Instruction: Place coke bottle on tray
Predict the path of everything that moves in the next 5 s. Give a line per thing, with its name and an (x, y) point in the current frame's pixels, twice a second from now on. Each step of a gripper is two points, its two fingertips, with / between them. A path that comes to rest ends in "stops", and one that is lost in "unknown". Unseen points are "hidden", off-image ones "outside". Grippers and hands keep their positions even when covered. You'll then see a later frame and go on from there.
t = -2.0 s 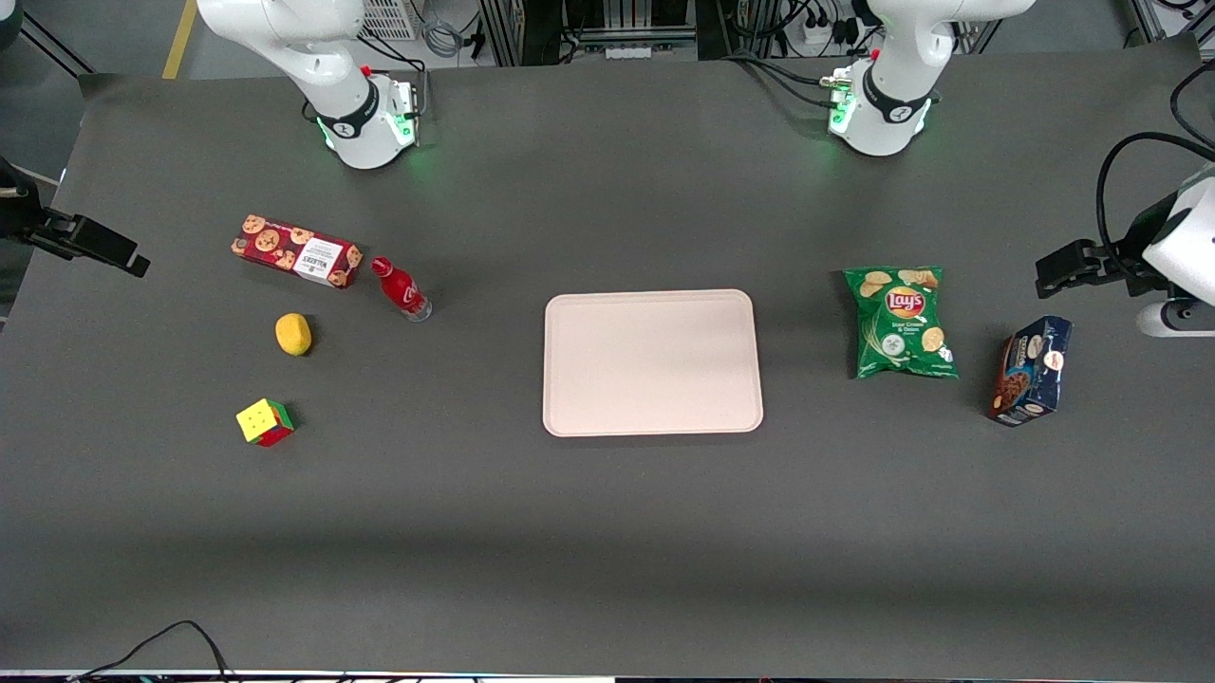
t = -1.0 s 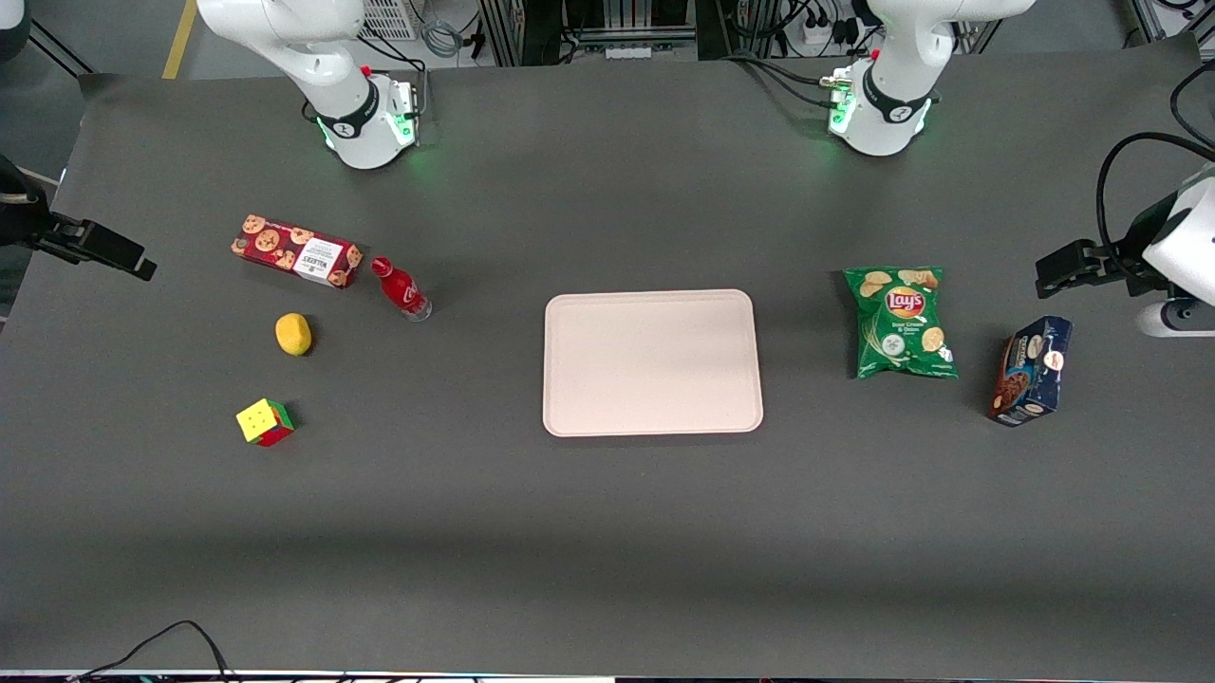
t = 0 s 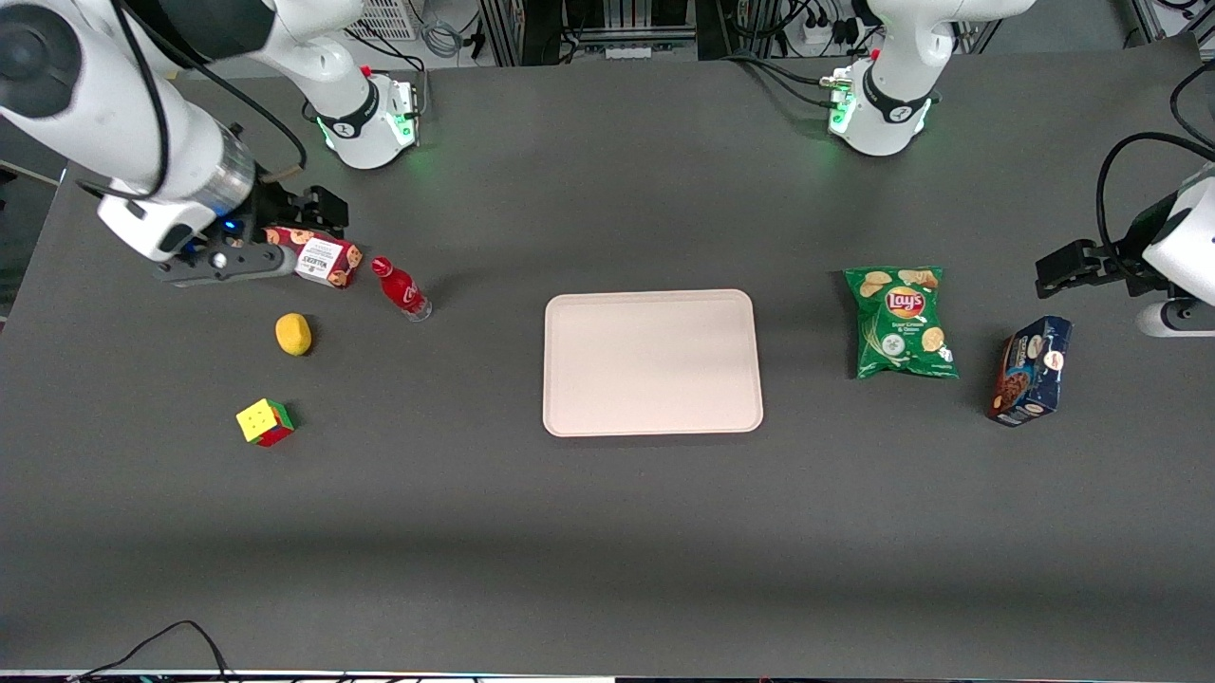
red coke bottle: (401, 290) (401, 290) (401, 290) (401, 290) (401, 290) (401, 290) (401, 290) (401, 290) (401, 290) (389, 287) (374, 286)
gripper: (270, 241)/(340, 233) (320, 278)/(380, 270) (347, 293)/(401, 286) (358, 290)/(409, 284) (365, 282)/(416, 274) (364, 281)/(414, 272) (365, 281)/(411, 272) (372, 285)/(407, 278) (382, 286)/(400, 281) (372, 279)/(392, 274) (337, 272)/(360, 265)

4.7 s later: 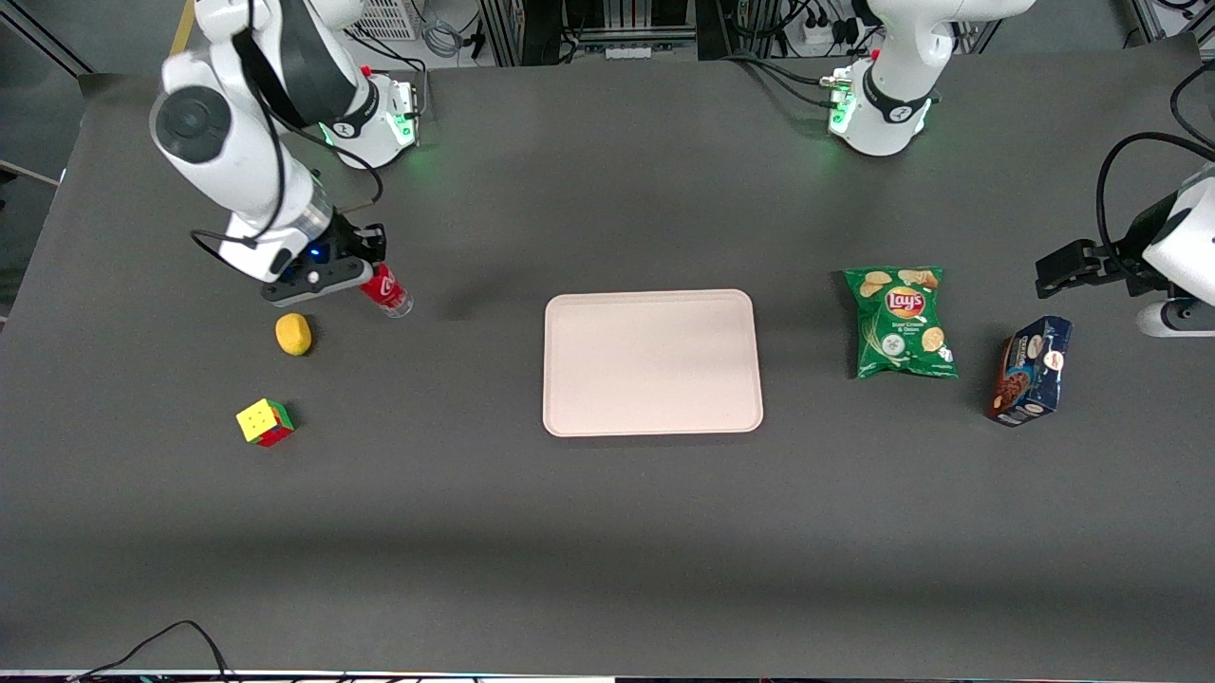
red coke bottle: (380, 285) (377, 285) (493, 266) (546, 318) (568, 347) stops
gripper: (356, 277)/(377, 271) (342, 274)/(365, 267) (465, 250)/(488, 246) (542, 307)/(564, 304) (552, 342)/(573, 340) (554, 349)/(574, 346) (549, 352)/(576, 349) (533, 353)/(587, 347) (535, 361)/(593, 354) (418, 310)/(489, 308) (264, 304)/(338, 305)

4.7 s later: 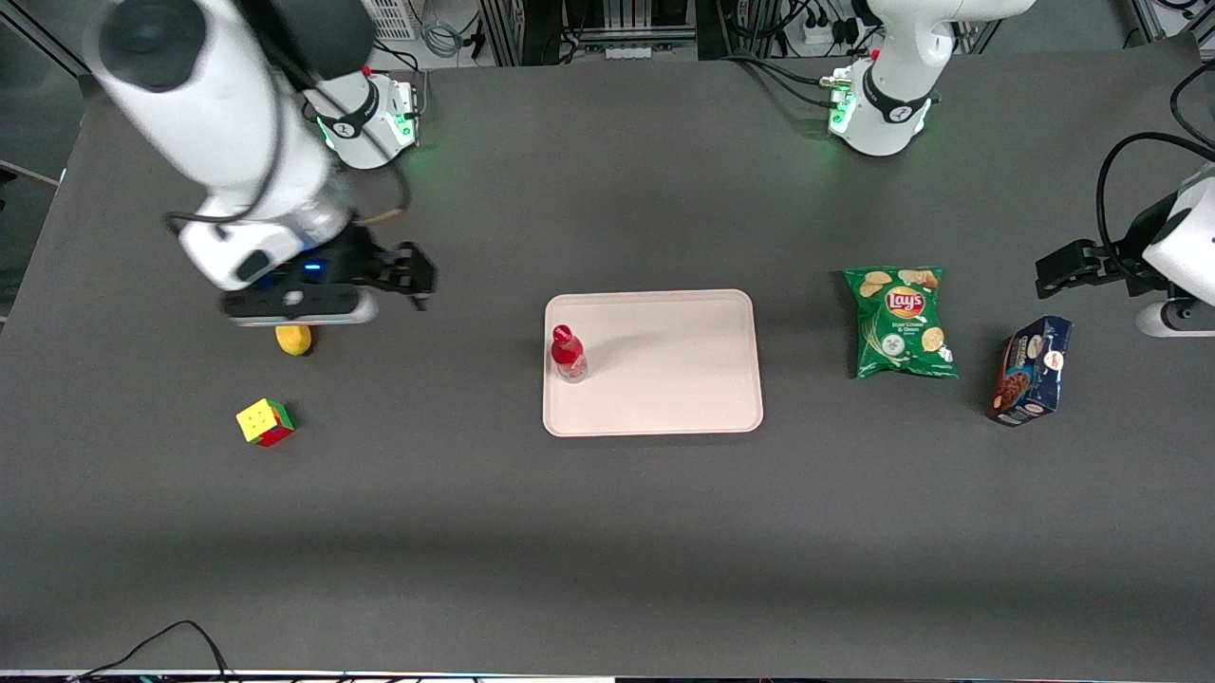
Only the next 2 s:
gripper: (353, 306)/(426, 304) (248, 292)/(321, 295) (182, 275)/(249, 288) (120, 278)/(182, 299) (115, 277)/(177, 299)

